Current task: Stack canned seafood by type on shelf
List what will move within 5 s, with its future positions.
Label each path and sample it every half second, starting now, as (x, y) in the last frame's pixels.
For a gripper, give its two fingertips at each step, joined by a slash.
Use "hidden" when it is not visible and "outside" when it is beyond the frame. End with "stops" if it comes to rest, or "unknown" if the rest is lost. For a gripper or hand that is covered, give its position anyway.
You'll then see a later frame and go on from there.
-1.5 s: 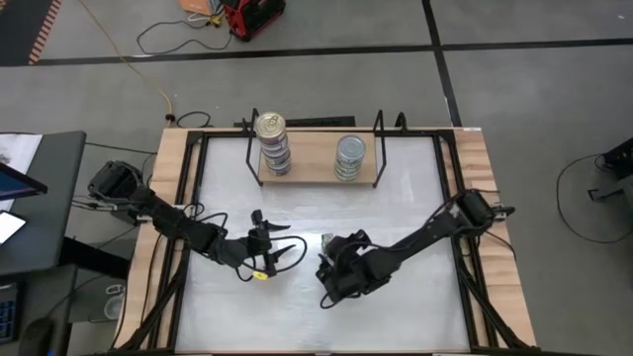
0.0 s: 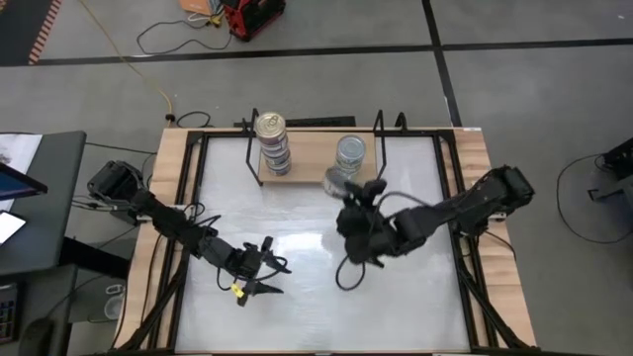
silver can with green label: (337, 182) (347, 147) (351, 145) stops
robot's left gripper: (290, 274)/(284, 292) (286, 278)/(280, 295) (286, 273)/(282, 291) (286, 273)/(282, 291) (286, 272)/(282, 290) (286, 272)/(282, 291) (269, 266)/(264, 285) (251, 249)/(247, 264) (243, 237)/(241, 246) (238, 247)/(237, 251) (240, 229)/(240, 229)
robot's right gripper: (341, 194)/(345, 185) (352, 154)/(354, 145) (356, 149)/(357, 139) (355, 154)/(358, 140) (355, 159)/(358, 143) (354, 165)/(357, 148) (360, 194)/(368, 177) (354, 209)/(361, 194) (363, 201)/(369, 184) (377, 204)/(382, 189) (380, 211)/(383, 196)

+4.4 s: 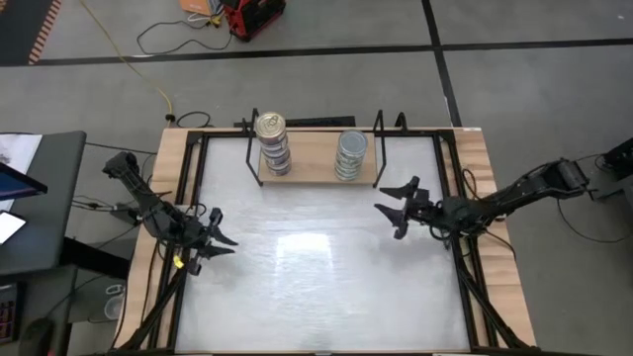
robot's left gripper: (239, 246)/(237, 251) (238, 235)/(238, 236) (246, 219)/(246, 220) (251, 205)/(251, 205) stops
robot's right gripper: (374, 203)/(379, 188) (380, 212)/(383, 196) (377, 192)/(380, 177) (382, 171)/(386, 158) stops

